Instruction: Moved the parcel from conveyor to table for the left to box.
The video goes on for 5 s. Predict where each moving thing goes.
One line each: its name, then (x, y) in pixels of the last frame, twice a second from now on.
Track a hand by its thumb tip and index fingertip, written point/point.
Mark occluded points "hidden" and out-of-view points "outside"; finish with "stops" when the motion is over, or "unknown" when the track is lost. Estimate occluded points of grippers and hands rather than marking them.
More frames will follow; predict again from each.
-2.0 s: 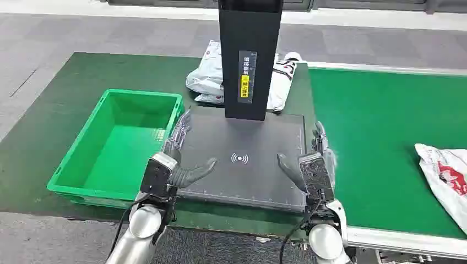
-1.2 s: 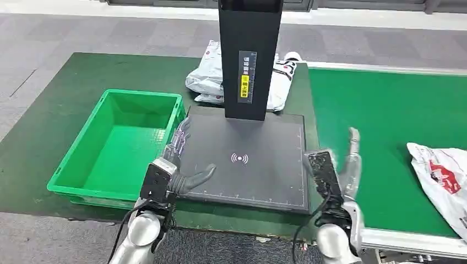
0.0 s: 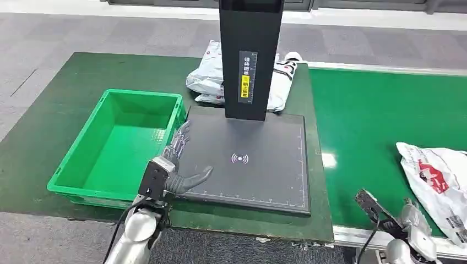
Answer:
white parcel with red and black print: (448, 190) (444, 189) (440, 189) (436, 189) (433, 188) (430, 187) (428, 186) (424, 185) (417, 184) (372, 162) (386, 119)
left robot hand: (212, 168)/(190, 121) (209, 167)/(187, 120) (206, 166)/(184, 120) (205, 165)/(183, 120) (205, 165)/(184, 120) (206, 165)/(185, 121) (207, 166)/(185, 121) (208, 166)/(187, 122) (208, 166)/(186, 123) (203, 168)/(181, 124) (210, 169)/(188, 125)
right robot hand: (383, 211)/(409, 200) (393, 198)/(424, 183) (404, 185)/(440, 165) (416, 171)/(456, 147) (413, 175)/(451, 156) (406, 185)/(441, 171) (400, 194)/(431, 187) (400, 194)/(425, 192) (396, 190)/(421, 190) (372, 161)/(383, 147) (397, 119)/(413, 111)

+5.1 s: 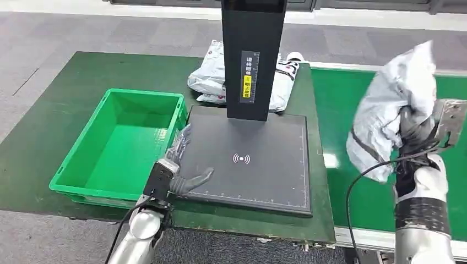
white parcel with red and black print: (392, 109) (385, 107) (308, 123) (261, 136) (242, 144) (235, 149) (235, 149) (237, 148) (239, 146) (245, 144) (250, 147)
white parcel with worn red print: hidden hidden hidden hidden hidden (466, 160) (465, 163) (464, 166) (463, 169) (463, 173) (462, 176)
left robot hand: (212, 170)/(190, 125) (218, 171)/(198, 125) (228, 173)/(210, 122) (230, 173)/(212, 118) (226, 172)/(207, 116) (221, 172)/(202, 117) (217, 173)/(196, 119) (215, 178)/(194, 129) (222, 179)/(217, 137) (239, 173)/(235, 147) (249, 170)/(247, 154)
right robot hand: (405, 109)/(422, 104) (396, 98)/(416, 98) (312, 114)/(323, 105) (251, 136)/(263, 117) (223, 150)/(236, 123) (221, 147)/(227, 117) (231, 138)/(243, 99) (271, 145)/(308, 92) (291, 155)/(342, 103) (291, 148)/(342, 96) (292, 141)/(344, 90)

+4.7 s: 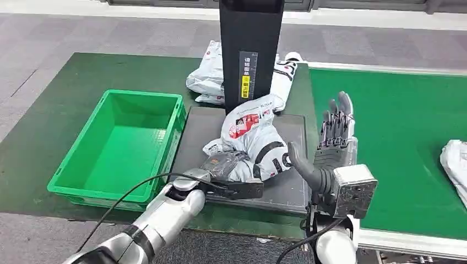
white parcel with red and black print: (248, 143) (252, 150) (253, 152) (253, 152) (239, 137) (182, 115) (148, 110) (122, 110) (110, 116) (122, 132) (132, 150)
white parcel with worn red print: (463, 174) (462, 178) (461, 180) (459, 183) (456, 184) (453, 184) (450, 185) (446, 186) (442, 186) (438, 186) (434, 187)
left robot hand: (248, 169)/(244, 153) (250, 170)/(248, 154) (251, 172)/(250, 156) (252, 172)/(250, 156) (238, 152)/(235, 133) (171, 119)/(162, 100) (138, 110)/(126, 91) (116, 108)/(102, 88) (113, 110)/(96, 87) (138, 118)/(117, 89) (134, 120)/(128, 87)
right robot hand: (291, 144)/(342, 92) (293, 139)/(345, 89) (294, 139)/(346, 88) (295, 139)/(346, 88) (316, 142)/(371, 105) (319, 156)/(373, 124) (318, 159)/(371, 128) (318, 160)/(371, 128) (316, 160)/(369, 128) (314, 160)/(366, 126) (310, 160)/(360, 125)

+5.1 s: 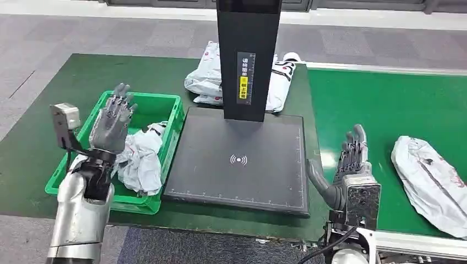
white parcel with worn red print: (433, 187) (429, 187) (425, 187) (421, 186) (417, 186) (412, 185) (400, 185) (390, 183) (374, 145) (379, 106) (361, 88)
left robot hand: (109, 117)/(123, 84) (89, 106)/(118, 86) (109, 116)/(128, 88) (151, 140)/(159, 105) (192, 164)/(190, 121) (201, 169)/(196, 126) (200, 170)/(194, 128) (197, 169)/(189, 128) (193, 169)/(183, 128) (191, 168)/(178, 129) (193, 169)/(177, 127)
right robot hand: (309, 160)/(358, 125) (306, 160)/(355, 125) (304, 152)/(350, 120) (352, 166)/(390, 142) (399, 180)/(430, 163) (406, 196)/(428, 183) (398, 196)/(414, 186) (387, 183)/(402, 175) (379, 148)/(392, 142) (387, 115)/(401, 110) (368, 100)/(382, 95)

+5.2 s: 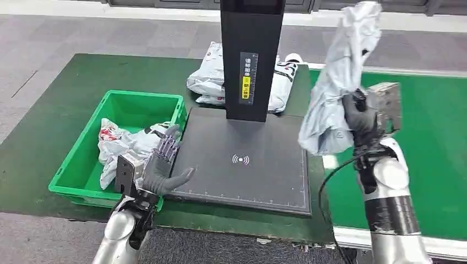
white parcel with worn red print: (339, 84) (261, 123) (230, 147) (228, 149) (229, 148) (232, 148) (231, 152) (227, 156) (201, 120) (168, 78) (154, 72)
white parcel with brown patch: hidden hidden hidden hidden (466, 171) (465, 173) (464, 176) (464, 180) (463, 183) (462, 185) (461, 188)
left robot hand: (194, 169)/(177, 125) (199, 173)/(183, 122) (202, 174)/(188, 120) (201, 170)/(186, 117) (206, 158)/(197, 119) (217, 153)/(217, 127) (220, 158)/(221, 140) (218, 163)/(219, 147) (188, 129)/(183, 112) (149, 92)/(138, 75) (134, 88)/(121, 71)
right robot hand: (347, 96)/(360, 90) (262, 133)/(270, 123) (224, 156)/(230, 138) (229, 143)/(246, 107) (270, 134)/(298, 85) (290, 135)/(323, 87) (296, 136)/(329, 90) (300, 138)/(333, 93) (310, 142)/(346, 101) (321, 146)/(360, 110) (322, 147)/(361, 111)

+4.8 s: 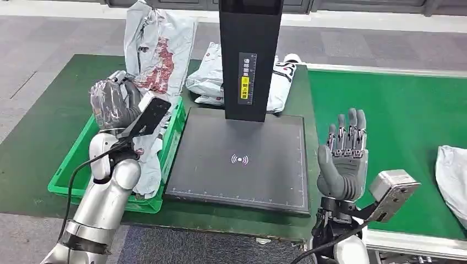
white parcel with red and black print: (133, 155) (133, 155) (117, 160) (112, 163) (113, 163) stops
white parcel with worn red print: (156, 73) (150, 70) (140, 142) (139, 146) (141, 145) (142, 144) (142, 144) (143, 143) stops
white parcel with brown patch: (461, 187) (460, 189) (454, 190) (449, 193) (448, 195) (445, 196) (441, 196) (438, 196) (435, 197) (431, 196) (427, 196)
left robot hand: (136, 89)/(124, 72) (129, 86)/(117, 70) (151, 155)/(140, 135) (149, 158)/(140, 136) (161, 150)/(142, 117) (170, 123)/(144, 84) (159, 97)/(123, 56) (169, 115)/(140, 71) (204, 158)/(198, 111) (208, 164)/(200, 115) (211, 169)/(201, 119)
right robot hand: (322, 147)/(361, 110) (323, 148)/(362, 112) (315, 163)/(347, 117) (317, 165)/(348, 124) (325, 166)/(358, 127) (334, 165)/(371, 129) (339, 163)/(378, 129) (342, 164)/(380, 131) (352, 174)/(390, 143) (374, 191)/(410, 167) (395, 207)/(430, 191)

